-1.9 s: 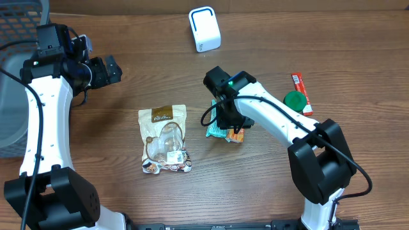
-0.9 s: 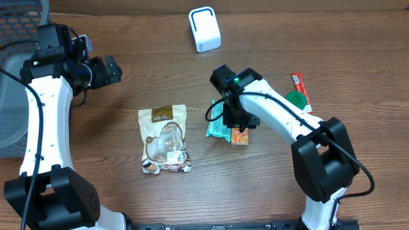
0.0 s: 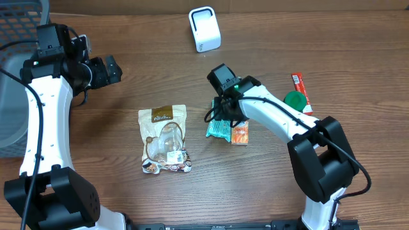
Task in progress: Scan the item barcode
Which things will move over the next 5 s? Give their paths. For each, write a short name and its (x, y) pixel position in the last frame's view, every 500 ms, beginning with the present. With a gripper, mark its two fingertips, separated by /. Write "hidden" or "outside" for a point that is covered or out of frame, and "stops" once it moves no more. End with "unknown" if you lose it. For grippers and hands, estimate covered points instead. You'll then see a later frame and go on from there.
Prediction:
teal packet: (220, 120) (208, 124) stops
robot's right gripper: (221, 115)/(235, 115) (205, 124)/(219, 124) (224, 124)/(242, 123) (249, 130)/(257, 130) (249, 132)/(253, 132) (248, 134)/(249, 134) (247, 135)/(248, 135) (247, 134)/(249, 134) (248, 134)/(249, 134) (248, 135)/(249, 135) (256, 132)/(257, 132)

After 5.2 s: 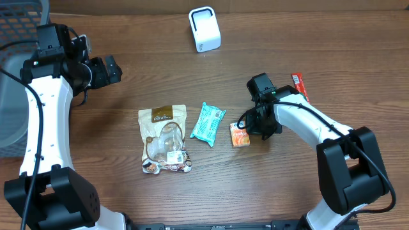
small orange box: (240, 134) (240, 134) (240, 134) hidden hidden hidden hidden (235, 122) (231, 131) (233, 131) (235, 131)
robot's right gripper: (256, 132)/(257, 132) (237, 126)/(242, 125) (223, 132)/(231, 130) (230, 133)/(238, 131) (231, 137)/(239, 135) (238, 138)/(238, 137) (232, 125)/(232, 125) (233, 122)/(233, 122) (232, 129)/(232, 129) (234, 131)/(238, 132) (231, 131)/(242, 132)

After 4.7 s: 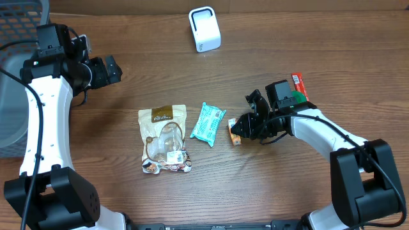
robot's right gripper: (232, 131)/(240, 132) (231, 126)/(243, 127) (230, 128)/(248, 126) (229, 133)/(248, 129) (236, 133)/(242, 131) (230, 129)/(243, 126) (226, 126)/(245, 122) (215, 101)/(238, 101) (200, 127)/(216, 129) (201, 122)/(217, 127) (201, 113)/(220, 119)

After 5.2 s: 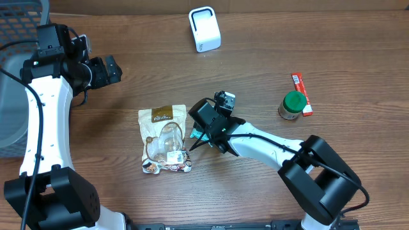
teal packet: (208, 124) (200, 125) (193, 125) hidden (192, 124) (193, 121) (194, 119) (194, 119) (194, 119) (193, 119) (192, 123)
robot's right gripper: (202, 116)/(220, 121) (184, 128)/(203, 122) (186, 118)/(205, 119) (185, 140)/(185, 140) (194, 145)/(194, 145) (209, 132)/(210, 132) (201, 118)/(215, 123) (195, 126)/(208, 136) (197, 129)/(206, 136) (200, 132)/(201, 132) (201, 133)/(201, 133)

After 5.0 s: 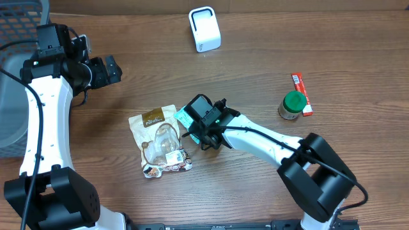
teal packet: (192, 123) (184, 105) (204, 103) (210, 100) (211, 98) (213, 96) (219, 70) (228, 10) hidden (208, 2) (206, 4)
robot's right gripper: (201, 133)/(201, 133) (199, 117)/(199, 117) (220, 117)/(220, 117) (225, 114)/(225, 114) (226, 112)/(226, 112) (229, 109)/(229, 109) (237, 89)/(237, 89) (260, 9)/(260, 9) outside (223, 0)/(223, 0) (217, 10)/(217, 10)

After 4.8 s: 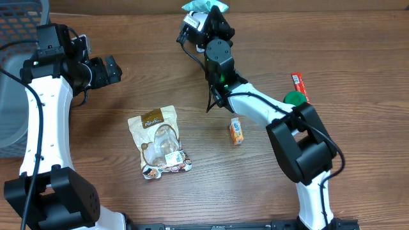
teal packet: (205, 6) (208, 1) (207, 7) (208, 11) (208, 15) (205, 18) (236, 9) (266, 53) (271, 100) (271, 123) (271, 128)
robot's right gripper: (216, 11)/(216, 11) outside (216, 8)/(216, 8) (219, 12)/(219, 12) (213, 22)/(213, 22) (213, 24)/(213, 24) outside (288, 67)/(288, 67) (284, 110)/(286, 111) (273, 119)/(286, 127) (263, 122)/(280, 129)

